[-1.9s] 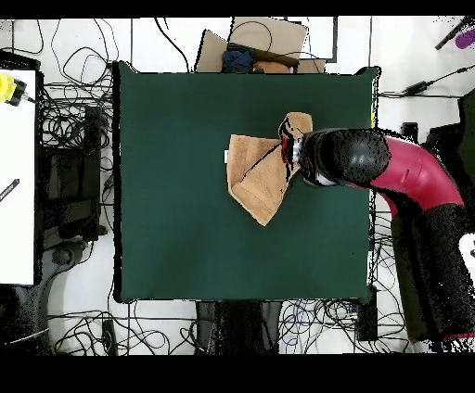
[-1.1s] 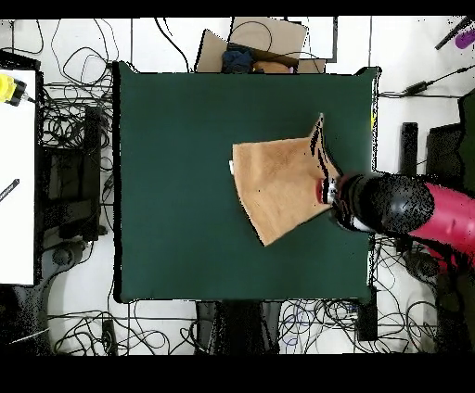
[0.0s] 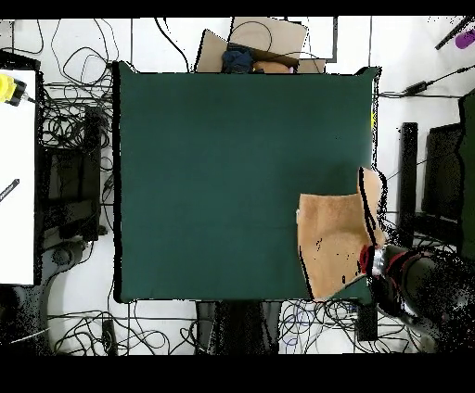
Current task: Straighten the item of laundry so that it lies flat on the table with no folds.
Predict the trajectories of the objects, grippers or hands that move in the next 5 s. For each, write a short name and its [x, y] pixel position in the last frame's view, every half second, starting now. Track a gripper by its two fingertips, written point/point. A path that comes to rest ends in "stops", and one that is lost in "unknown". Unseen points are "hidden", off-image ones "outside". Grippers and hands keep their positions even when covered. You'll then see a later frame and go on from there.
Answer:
orange towel: [339, 234] [354, 270] [355, 272] [342, 244] [333, 222] [312, 219] [297, 220] [261, 223] [243, 221] [246, 222] [214, 230]
gripper: [374, 250]/[375, 251] [393, 288]/[394, 288] [399, 294]/[400, 294] [380, 253]/[380, 253] [361, 226]/[361, 226] [316, 219]/[317, 219] [300, 225]/[300, 225] [269, 238]/[270, 238] [245, 230]/[245, 230] [253, 229]/[253, 229] [205, 249]/[205, 249]

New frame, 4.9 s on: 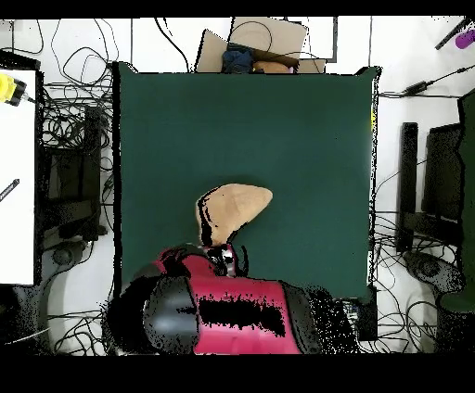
orange towel: [225, 227] [170, 245] [182, 221] [187, 193] [195, 188] [206, 195] [219, 199] [259, 204] [327, 216] [343, 220] [340, 212]
gripper: [210, 247]/[210, 247] [168, 253]/[168, 253] [170, 234]/[170, 234] [184, 198]/[185, 198] [190, 192]/[191, 192] [197, 194]/[198, 194] [222, 195]/[222, 195] [309, 214]/[309, 215] [363, 228]/[364, 228] [358, 215]/[358, 215] [315, 210]/[315, 210]

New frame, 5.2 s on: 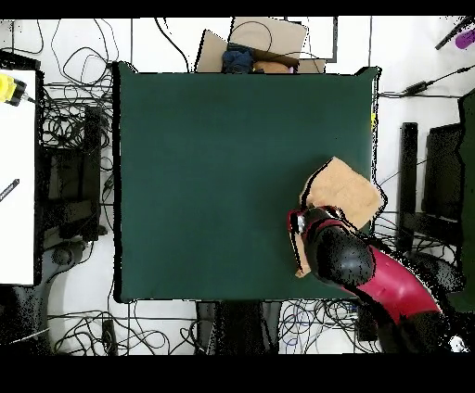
orange towel: [338, 208] [312, 196] [274, 194] [231, 194] [226, 197] [225, 201] [225, 203] [223, 202] [215, 200] stops
gripper: [301, 203]/[302, 203] [264, 196]/[265, 196] [226, 197]/[226, 197] [187, 198]/[187, 198] [184, 205]/[184, 205] [185, 212]/[185, 212] [190, 216]/[191, 216] [187, 215]/[203, 216] [192, 214]/[208, 215] [207, 210]/[224, 211] [272, 186]/[287, 188]

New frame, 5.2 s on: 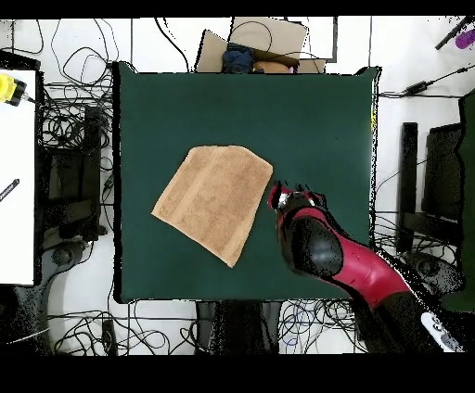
gripper: [279, 183]/[294, 185] [267, 181]/[282, 182] [249, 173]/[265, 172] [242, 170]/[259, 168] [240, 175]/[254, 174] [254, 192]/[268, 192] [261, 197]/[275, 197] [248, 202]/[262, 201] [246, 199]/[260, 197] [254, 196]/[268, 195] [257, 200]/[271, 200]

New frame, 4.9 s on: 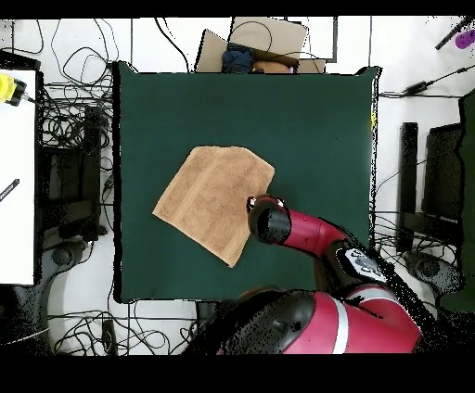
orange towel: [216, 200] [216, 200] [217, 200] [217, 200] [220, 200] [229, 197] [238, 193] [245, 192] [247, 192] [257, 190] [268, 191]
gripper: [257, 200]/[271, 200] [257, 200]/[271, 200] [260, 200]/[260, 200] [260, 199]/[260, 199] [262, 199]/[262, 199] [275, 191]/[275, 191] [281, 183]/[281, 183] [288, 183]/[288, 183] [285, 186]/[285, 186] [294, 186]/[294, 186] [308, 189]/[308, 189]

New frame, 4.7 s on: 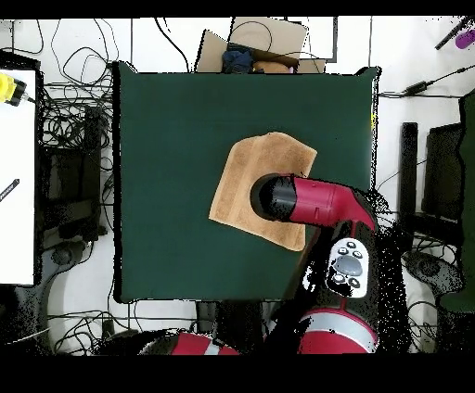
orange towel: [265, 190] [271, 191] [276, 192] stops
gripper: [301, 187]/[301, 187] [310, 189]/[310, 189] [314, 192]/[321, 191] [315, 194]/[330, 193] [310, 192]/[325, 192] [310, 177]/[324, 178] [309, 173]/[322, 174] stops

